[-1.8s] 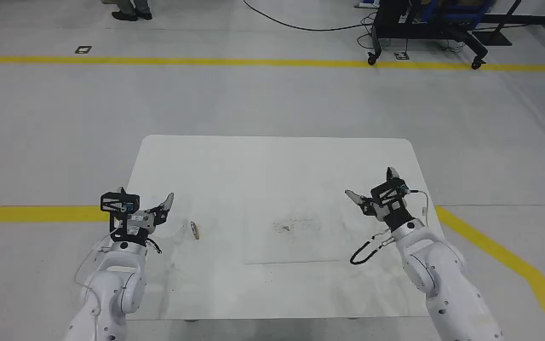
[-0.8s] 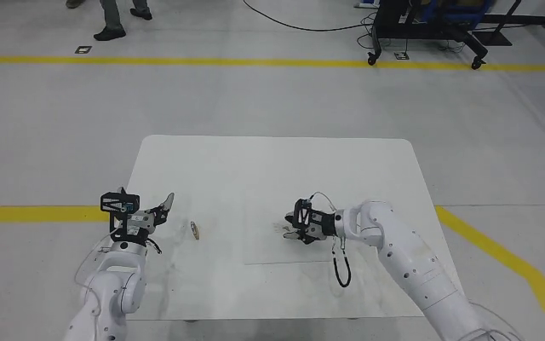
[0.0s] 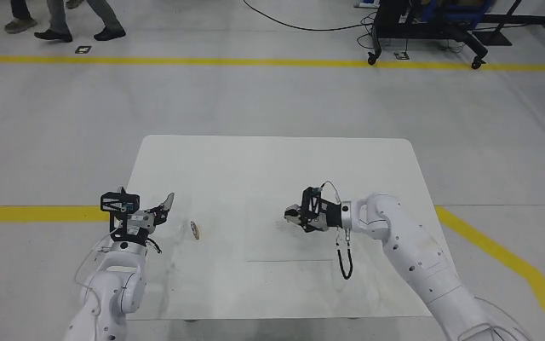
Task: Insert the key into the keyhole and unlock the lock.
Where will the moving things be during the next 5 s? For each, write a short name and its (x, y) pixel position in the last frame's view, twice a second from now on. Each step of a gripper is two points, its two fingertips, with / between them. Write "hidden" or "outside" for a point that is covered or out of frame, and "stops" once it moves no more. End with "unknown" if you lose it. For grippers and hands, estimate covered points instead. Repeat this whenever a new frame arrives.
small silver key: (287, 221) (289, 208) (290, 195) (288, 182) (273, 184) (264, 190) (255, 183) (241, 170) (235, 163) (238, 195) (247, 225)
robot's left gripper: (122, 190)/(177, 196) (122, 190)/(177, 196) (122, 190)/(177, 196) (155, 189)/(168, 167) (226, 194)/(213, 168) (252, 189)/(251, 181) (264, 192)/(264, 192) (262, 189)/(262, 189) (229, 162)/(229, 161) (239, 196)/(239, 196) (248, 230)/(249, 231)
robot's right gripper: (285, 217)/(285, 216) (285, 200)/(285, 199) (302, 180)/(302, 179) (294, 174)/(294, 174) (277, 175)/(277, 174) (266, 185)/(266, 185) (267, 184)/(267, 184) (268, 186)/(268, 186) (280, 195)/(267, 186) (270, 218)/(271, 203) (272, 235)/(271, 225)

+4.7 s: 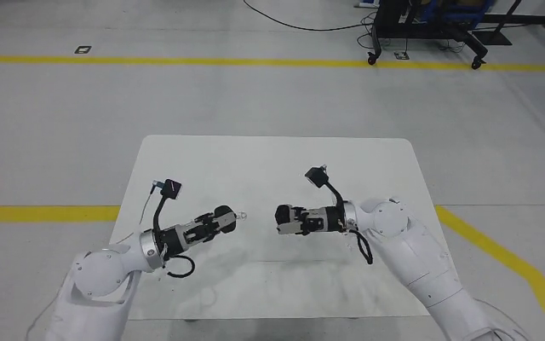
small silver key: (240, 216) (252, 231) (258, 231) (261, 225) (273, 213) (298, 194) (313, 183) stops
brass padlock: hidden (195, 230) (195, 230) (195, 230) hidden hidden (195, 230) (195, 231) (194, 233) (193, 234) (203, 217)
robot's left gripper: (236, 215)/(236, 215) (250, 229)/(250, 230) (255, 227)/(255, 227) (258, 222)/(258, 222) (218, 199)/(227, 204) (107, 203)/(136, 209) (137, 233)/(184, 242) (155, 228)/(201, 232) (181, 224)/(206, 227) (187, 223)/(187, 223) (188, 213)/(188, 213)
robot's right gripper: (280, 230)/(277, 216) (266, 235)/(265, 228) (260, 233)/(260, 230) (261, 228)/(261, 228) (280, 209)/(280, 208) (315, 183)/(315, 183) stops

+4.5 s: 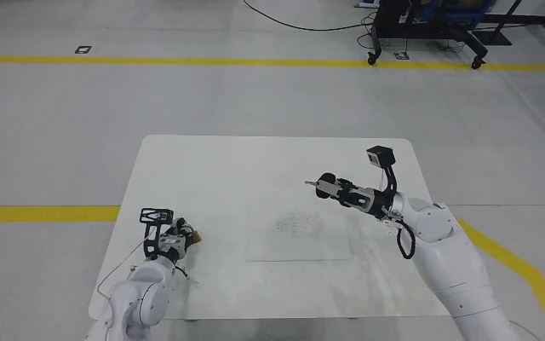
small silver key: (313, 183) (311, 182) (310, 181) (308, 180) (311, 169) (324, 164) (331, 173) (297, 195) (296, 187) (300, 183) (301, 182)
brass padlock: (193, 234) (203, 217) (213, 199) (222, 181) (249, 191) (274, 191) (285, 184) (280, 187) (285, 185) (289, 182) (289, 180)
robot's left gripper: (187, 223)/(187, 223) (188, 213)/(188, 213) (217, 181)/(216, 180) (227, 173)/(226, 172) (250, 174)/(249, 173) (286, 184)/(286, 183) (293, 183)/(293, 182) (290, 185)/(290, 185) (293, 182)/(293, 182) (295, 181)/(295, 180) (294, 178)/(295, 178)
robot's right gripper: (315, 183)/(315, 183) (315, 183)/(315, 183) (315, 183)/(315, 183) (311, 181)/(311, 180) (309, 163)/(309, 163) (336, 170)/(336, 170) (339, 170)/(339, 170) (301, 194)/(301, 194) (299, 186)/(299, 186) (304, 184)/(304, 183) (305, 183)/(305, 183)

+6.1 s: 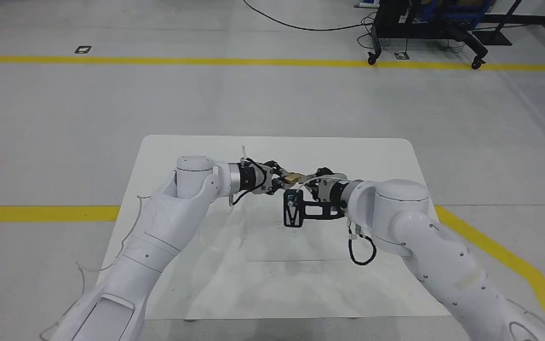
small silver key: (301, 180) (301, 177) (298, 175) (296, 173) (294, 170) (294, 169) (296, 169) (297, 172) (299, 177) (299, 184) (298, 183)
robot's right gripper: (305, 181)/(305, 181) (306, 178)/(306, 178) (303, 176)/(303, 175) (301, 174)/(301, 173) (300, 172)/(300, 172) (300, 178)/(300, 162) (297, 184)/(298, 158) (301, 179)/(301, 178) (301, 193)/(301, 192) stops

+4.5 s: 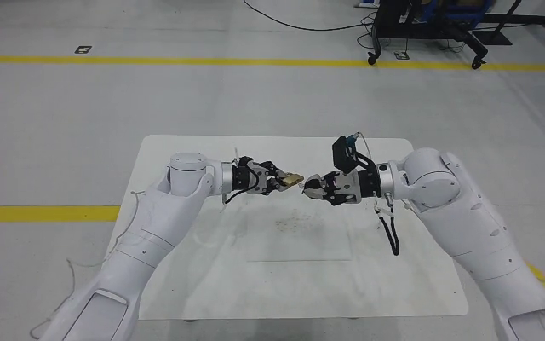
small silver key: (299, 184) (298, 183) (298, 182) (298, 170) (299, 177) (299, 180) (299, 182) (300, 184) (298, 190) (289, 208) (291, 219)
brass padlock: (290, 180) (290, 180) (290, 181) (287, 171) (286, 177) (286, 179) (286, 181) (286, 182) (284, 186) (279, 205) (281, 219)
robot's left gripper: (292, 178)/(292, 177) (293, 183)/(293, 182) (294, 182)/(294, 182) (286, 173)/(286, 172) (285, 178)/(285, 178) (286, 183)/(286, 182) (286, 184)/(286, 183) (284, 177)/(284, 177) (280, 174)/(280, 173) (279, 202)/(279, 202) (281, 211)/(281, 211)
robot's right gripper: (303, 193)/(303, 192) (300, 191)/(300, 190) (297, 187)/(297, 187) (303, 203)/(302, 163) (302, 202)/(316, 151) (298, 191)/(302, 173) (300, 186)/(300, 185) (300, 186)/(300, 186) (298, 191)/(300, 184) (336, 174)/(342, 154) (336, 174)/(342, 154)

